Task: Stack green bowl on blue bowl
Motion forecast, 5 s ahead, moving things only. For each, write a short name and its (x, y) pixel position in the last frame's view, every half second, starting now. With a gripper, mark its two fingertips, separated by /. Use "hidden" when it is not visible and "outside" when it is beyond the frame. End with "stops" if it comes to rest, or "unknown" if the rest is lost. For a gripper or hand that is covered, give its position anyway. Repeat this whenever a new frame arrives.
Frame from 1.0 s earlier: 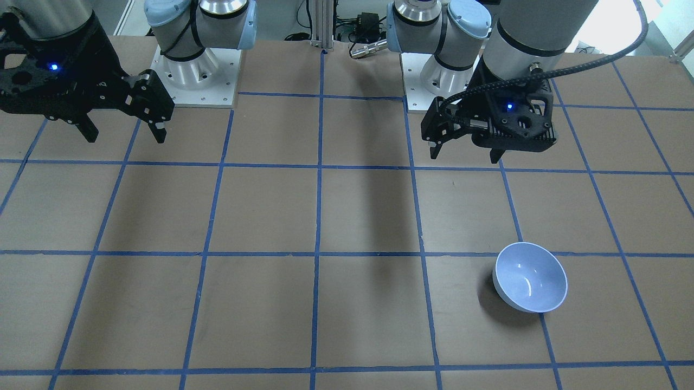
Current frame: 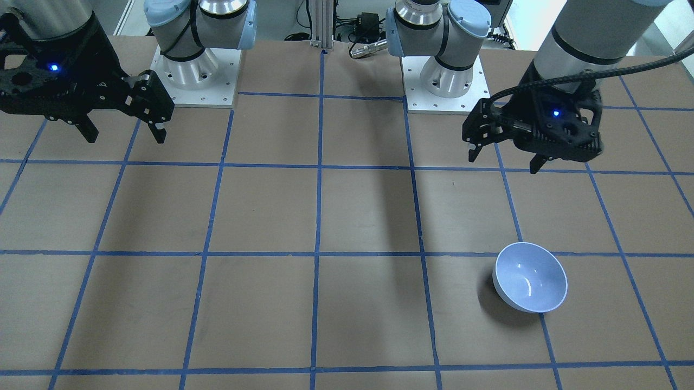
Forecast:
robot's left gripper: (529, 170)/(473, 158) (639, 182)/(585, 159) outside outside outside outside outside outside outside outside outside

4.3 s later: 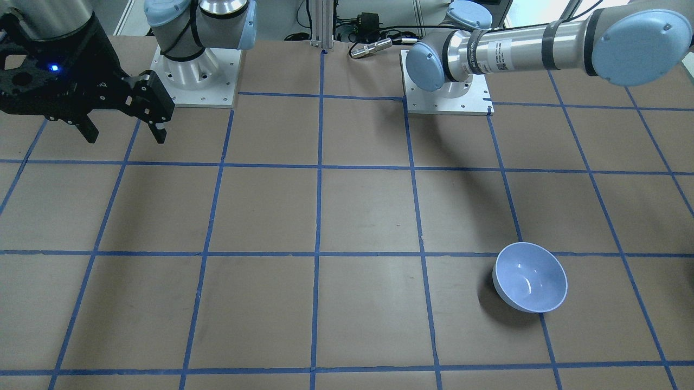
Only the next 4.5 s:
green bowl: hidden hidden hidden (582, 273) (548, 275) (540, 275) stops
robot's left gripper: outside outside (656, 242)/(653, 239) (564, 247)/(562, 244) (529, 249)/(528, 246) (545, 258)/(534, 238) (573, 226)/(543, 188) (569, 172)/(524, 142) (515, 151)/(464, 138) (483, 139)/(432, 135)

